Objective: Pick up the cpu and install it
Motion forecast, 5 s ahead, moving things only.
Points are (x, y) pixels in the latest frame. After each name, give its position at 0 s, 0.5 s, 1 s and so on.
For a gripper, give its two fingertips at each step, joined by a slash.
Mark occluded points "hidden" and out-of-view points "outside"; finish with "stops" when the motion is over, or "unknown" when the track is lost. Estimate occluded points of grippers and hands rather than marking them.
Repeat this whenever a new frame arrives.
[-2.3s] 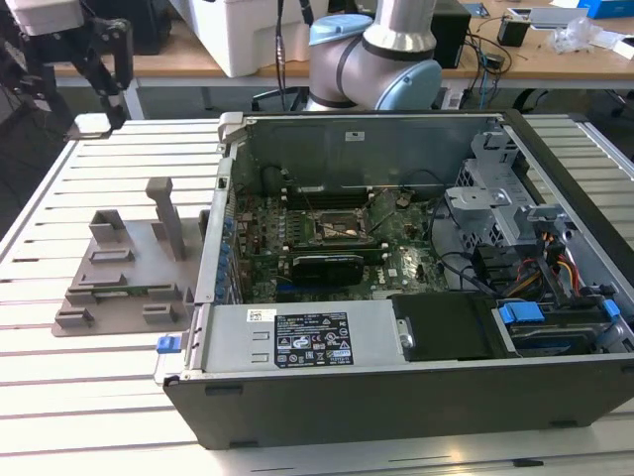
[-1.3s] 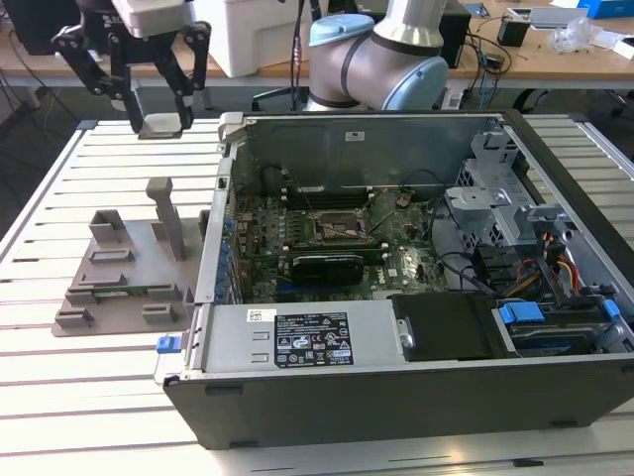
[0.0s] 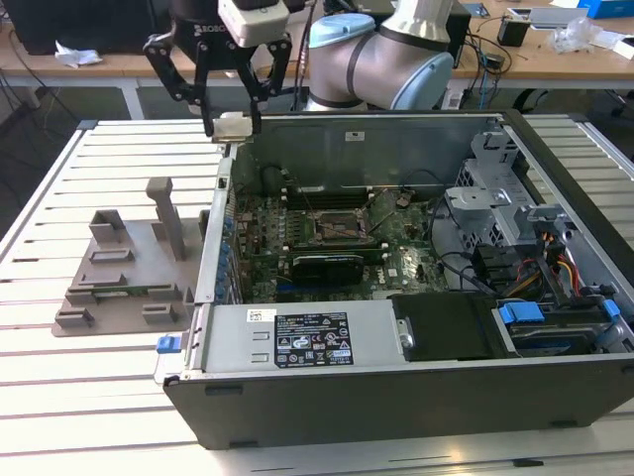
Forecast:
silver square CPU: (232, 130) (252, 133) (272, 135) (289, 140) (305, 147) (315, 153) (324, 159) (331, 164) (339, 169) (347, 174) (353, 178)
gripper: (258, 131)/(219, 133) (273, 133)/(234, 134) (294, 136)/(256, 138) (309, 139)/(272, 141) (324, 147)/(288, 149) (334, 154)/(299, 155) (340, 159)/(306, 161) (347, 165)/(314, 166) (355, 170)/(322, 172) (363, 175)/(330, 176) (367, 179)/(335, 180)

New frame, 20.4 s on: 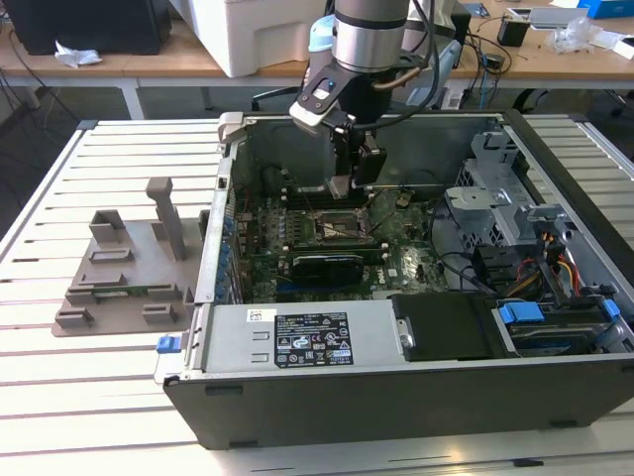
silver square CPU: (343, 186) (343, 186) (343, 186) (343, 186) (343, 186) (343, 186) (342, 189) (341, 195) (339, 200) (338, 206) (336, 213)
gripper: (352, 197)/(342, 178) (352, 197)/(343, 178) (351, 197)/(343, 178) (351, 197)/(343, 178) (350, 198)/(344, 178) (350, 198)/(344, 178) (350, 200)/(343, 181) (349, 208)/(343, 188) (348, 211)/(341, 192) (344, 217)/(339, 198) (342, 223)/(337, 204)

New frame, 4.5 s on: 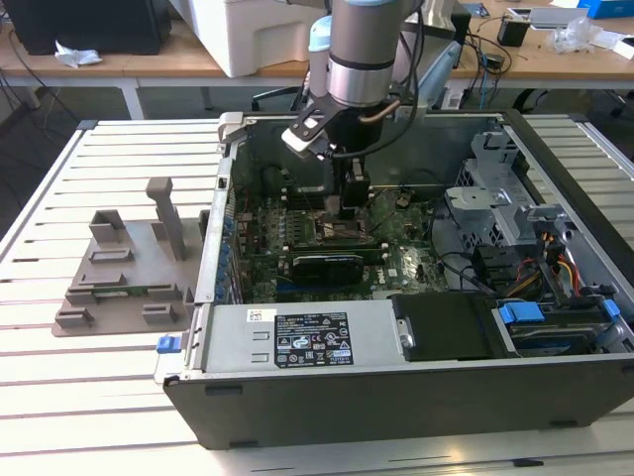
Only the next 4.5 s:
silver square CPU: (338, 206) (336, 213) (336, 218) (336, 221) stops
gripper: (344, 217)/(339, 198) (342, 223)/(337, 204) (342, 228)/(337, 209) (341, 231)/(337, 212) stops

